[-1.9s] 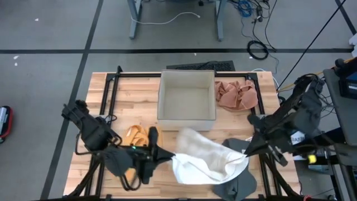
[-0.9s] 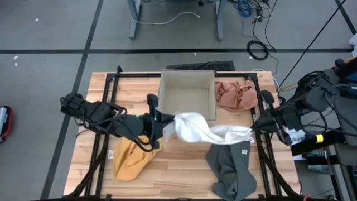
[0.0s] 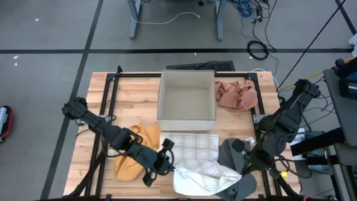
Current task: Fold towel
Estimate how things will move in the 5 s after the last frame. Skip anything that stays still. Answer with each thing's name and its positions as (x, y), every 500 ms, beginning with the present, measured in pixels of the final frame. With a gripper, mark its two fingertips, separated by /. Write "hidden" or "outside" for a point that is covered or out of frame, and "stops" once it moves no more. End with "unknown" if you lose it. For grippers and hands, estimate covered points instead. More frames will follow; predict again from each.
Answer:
white plaid towel: (198, 164) (193, 160) (188, 156) (188, 155) (188, 155) (187, 155) (187, 155) (188, 154) (191, 153) stops
robot's left gripper: (176, 170)/(176, 170) (169, 162)/(169, 162) (168, 146)/(167, 149) (166, 134)/(167, 142) (171, 166)/(168, 174) (167, 177)/(164, 185) (166, 172)/(163, 180) (166, 170)/(165, 174) (171, 170)/(170, 174) (174, 167)/(172, 173) (169, 165)/(168, 171)
robot's right gripper: (242, 176)/(242, 176) (229, 166)/(229, 166) (217, 144)/(216, 142) (220, 143)/(218, 134) (219, 173)/(215, 166) (217, 180)/(213, 173) (215, 176)/(212, 170) (214, 173)/(213, 172) (215, 167)/(215, 167) stops

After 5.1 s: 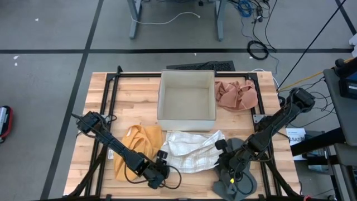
white plaid towel: (192, 152) (192, 152) (193, 151) (194, 149) (194, 146) (195, 147) (197, 155) (196, 172) (196, 167) (195, 156) (195, 155)
robot's left gripper: (169, 167)/(167, 173) (169, 162)/(168, 166) (171, 161)/(171, 161) (160, 156)/(160, 156) (164, 148)/(164, 148) (165, 148)/(165, 148) (168, 161)/(168, 161) (165, 171)/(165, 172) (173, 149)/(173, 150) (174, 138)/(174, 142) (179, 143)/(178, 149)
robot's right gripper: (215, 165)/(215, 165) (215, 165)/(215, 165) (217, 167)/(217, 167) (233, 163)/(233, 163) (230, 149)/(230, 149) (230, 149)/(230, 149) (229, 167)/(229, 167) (235, 174)/(235, 173) (223, 150)/(223, 150) (222, 136)/(222, 134) (222, 139)/(222, 134)

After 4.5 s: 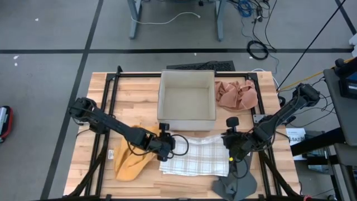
robot's left gripper: (174, 138)/(174, 142) (179, 143)/(178, 149) (178, 154)/(176, 160) (172, 163)/(171, 169) (169, 169)/(168, 175) (168, 169)/(166, 174) (170, 165)/(168, 171) (170, 166)/(170, 166) (172, 165)/(172, 165) (181, 164)/(180, 164) (185, 165)/(185, 166)
robot's right gripper: (222, 136)/(222, 134) (222, 139)/(222, 134) (217, 156)/(215, 150) (209, 166)/(206, 160) (201, 169)/(199, 163) (195, 165)/(193, 160) (194, 165)/(192, 159) (195, 165)/(193, 159) (192, 163)/(191, 158) stops

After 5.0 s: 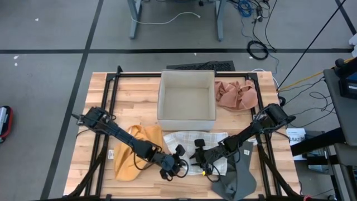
robot's left gripper: (185, 165)/(185, 166) (189, 165)/(188, 166) (194, 162)/(191, 169) (194, 159)/(192, 166) (194, 156)/(193, 164) (178, 142)/(179, 150) (166, 133)/(168, 139) (170, 135)/(172, 141) (171, 140)/(171, 140) (178, 140)/(178, 140) (190, 137)/(190, 137)

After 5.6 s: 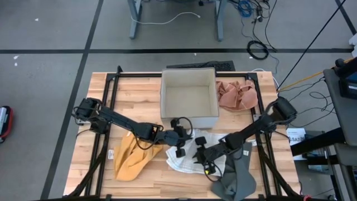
dark gray cloth: (232, 169) (232, 169) (225, 171) (223, 170) (223, 168) (225, 166) stops
robot's left gripper: (192, 136)/(192, 136) (192, 136)/(192, 136) (192, 133)/(192, 133) (195, 135)/(196, 136) (200, 137)/(201, 141) (200, 137)/(201, 141) (200, 137)/(200, 141) (180, 142)/(181, 146) (170, 163)/(173, 169) (169, 163)/(176, 171) (172, 157)/(179, 164)
robot's right gripper: (194, 162)/(193, 158) (211, 160)/(210, 156) (203, 161)/(202, 157) (197, 158)/(196, 154) (201, 158)/(200, 154) (205, 147)/(205, 143) (205, 144)/(204, 140) (203, 146)/(203, 141) (203, 148)/(203, 141) stops

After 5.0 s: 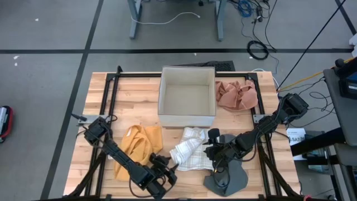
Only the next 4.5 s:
robot's left gripper: (172, 157)/(179, 164) (174, 162)/(180, 170) (178, 156)/(184, 165) (182, 157)/(187, 166) (186, 158)/(190, 168) (188, 160)/(191, 170) (188, 161)/(191, 172) (189, 160)/(191, 170) (190, 166)/(191, 177) (191, 166)/(192, 177)
robot's right gripper: (204, 150)/(203, 144) (204, 151)/(203, 144) (206, 154)/(204, 148) (203, 160)/(202, 155) (200, 161)/(198, 156) (197, 162)/(195, 156) (194, 160)/(193, 155) (195, 160)/(194, 154) (195, 161)/(193, 153) (193, 160)/(191, 154)

